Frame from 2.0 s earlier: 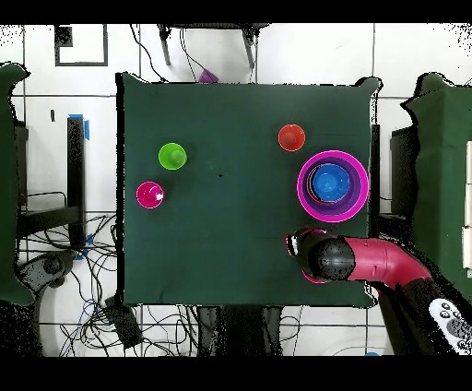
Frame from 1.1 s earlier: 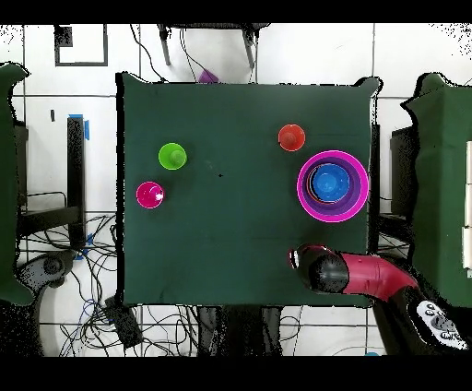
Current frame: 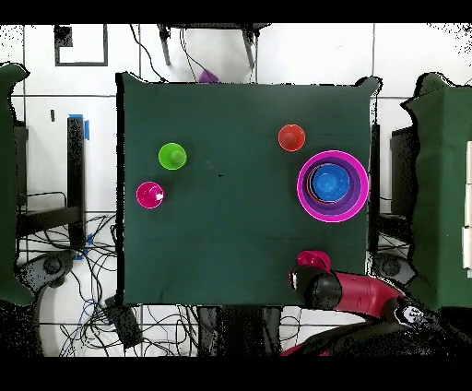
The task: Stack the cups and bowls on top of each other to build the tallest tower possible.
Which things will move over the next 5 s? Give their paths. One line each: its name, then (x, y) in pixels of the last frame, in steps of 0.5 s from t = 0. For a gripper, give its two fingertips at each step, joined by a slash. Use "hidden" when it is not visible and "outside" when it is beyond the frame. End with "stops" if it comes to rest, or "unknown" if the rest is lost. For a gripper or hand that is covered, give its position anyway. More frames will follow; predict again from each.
small pink bowl: (313, 265) (313, 264) (313, 264) (313, 264) (317, 261) (327, 256) (327, 256) (327, 256) (327, 256) (327, 256) (322, 259)
gripper: (303, 273)/(303, 273) (296, 273)/(308, 271) (297, 274)/(310, 272) (302, 273)/(315, 271) (309, 265)/(322, 262) (318, 257)/(331, 255) (320, 256)/(333, 253) (322, 258)/(336, 256) (317, 257)/(331, 255) (308, 258)/(322, 256) (298, 261)/(312, 259)

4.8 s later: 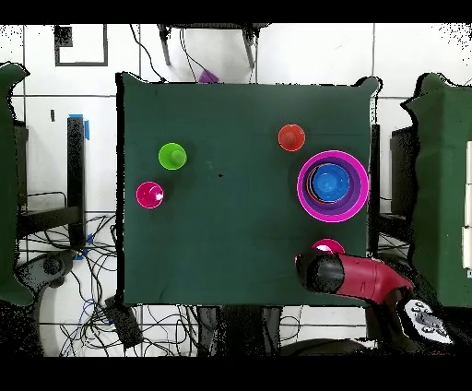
small pink bowl: (327, 256) (317, 261) (311, 263) (309, 263) (308, 263) (323, 257) (327, 258) hidden hidden (327, 258) (327, 258)
gripper: (307, 258)/(321, 257) (293, 263)/(306, 261) (293, 265)/(304, 263) (296, 265)/(296, 265) (296, 266)/(296, 266) (307, 275)/(307, 275) (323, 277)/(323, 277) (327, 276)/(329, 275) (323, 268)/(337, 268) (325, 259)/(338, 259) (322, 259)/(335, 258)

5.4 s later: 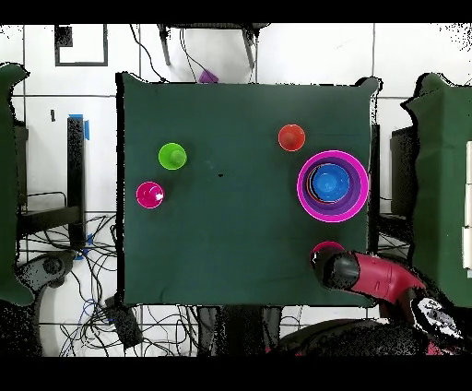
gripper: (321, 256)/(334, 255) (327, 250)/(341, 250) (330, 251)/(344, 251) (331, 260)/(344, 260) (331, 266)/(344, 266) (332, 266)/(346, 266) (337, 263)/(341, 262) (337, 259)/(338, 259) (336, 255)/(337, 255) (343, 261)/(343, 261) (347, 260)/(347, 260)

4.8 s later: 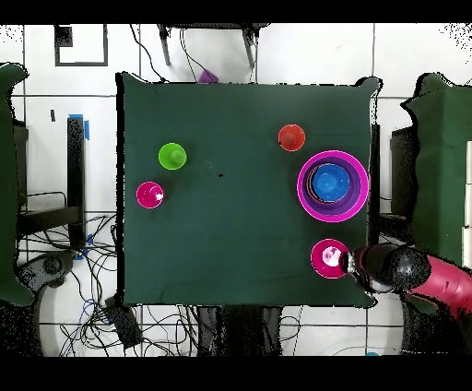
small pink bowl: (330, 258) (327, 254) (328, 243) (337, 235) (347, 217) (356, 198) (352, 190) (344, 184) (338, 183) (333, 182) (330, 183)
gripper: (347, 261)/(347, 261) (344, 255)/(344, 255) (346, 244)/(346, 244) (356, 235)/(356, 235) (367, 216)/(367, 216) (377, 197)/(377, 197) (374, 189)/(374, 189) (363, 183)/(363, 183) (357, 181)/(357, 181) (349, 181)/(349, 181) (338, 182)/(343, 181)

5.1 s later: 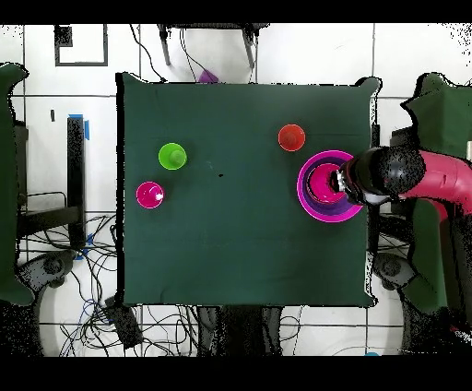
red cup: (291, 138) (291, 138) (291, 138) (291, 138) hidden hidden hidden hidden (291, 132) (290, 127) (293, 130)
gripper: (335, 182)/(345, 181) (334, 182)/(348, 180) (331, 180)/(345, 178) (302, 174)/(316, 171) (274, 168)/(289, 165) (285, 165)/(299, 162) (296, 166)/(311, 164) (298, 159)/(313, 157) (303, 143)/(317, 143) (306, 134)/(320, 135) (306, 135)/(320, 135)

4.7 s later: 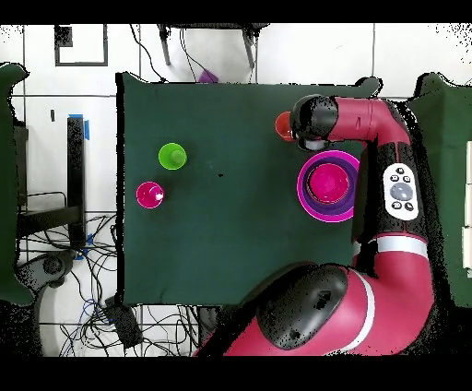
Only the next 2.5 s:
gripper: (305, 134)/(319, 135) (309, 136)/(324, 136) (316, 136)/(332, 137) (313, 134)/(329, 135) (311, 137)/(327, 137) (311, 137)/(326, 138)

